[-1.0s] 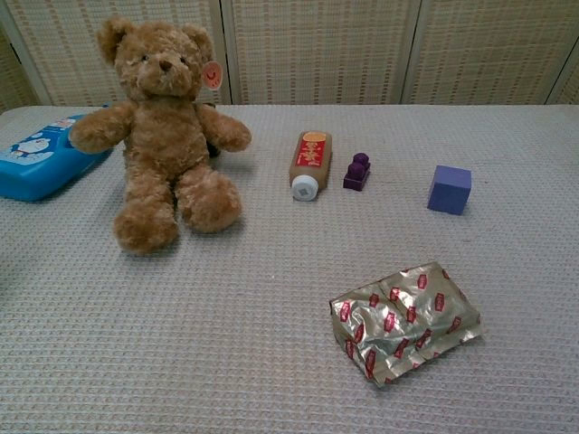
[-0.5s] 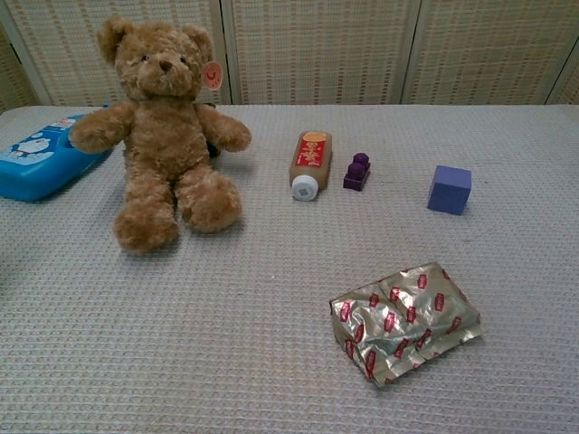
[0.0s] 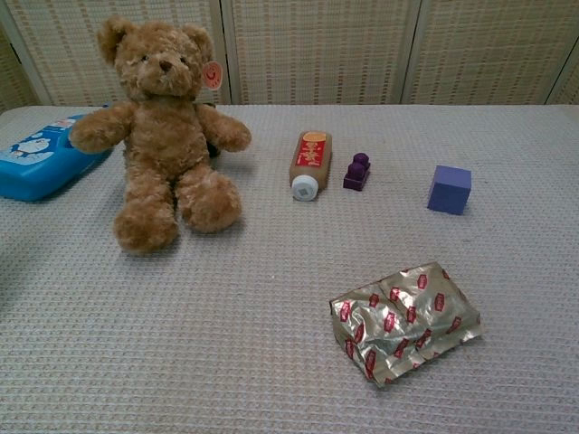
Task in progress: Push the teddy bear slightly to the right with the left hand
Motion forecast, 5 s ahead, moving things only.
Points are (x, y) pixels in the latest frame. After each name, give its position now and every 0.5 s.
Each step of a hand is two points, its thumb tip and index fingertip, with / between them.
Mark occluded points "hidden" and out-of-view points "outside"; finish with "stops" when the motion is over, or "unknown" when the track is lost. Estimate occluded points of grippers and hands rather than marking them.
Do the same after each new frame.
brown teddy bear: (166, 137) (166, 137) (166, 137) (166, 137) (165, 137) (164, 136) (170, 136) (173, 136) stops
left robot hand: outside (41, 180)/(40, 109) (71, 165)/(55, 104) (90, 159)/(68, 102) (96, 149)/(72, 99) (90, 142)/(79, 108) (99, 137)/(91, 108) (104, 140)/(96, 111) (104, 137)/(97, 109) (109, 136)/(102, 108) (102, 147)/(100, 114)

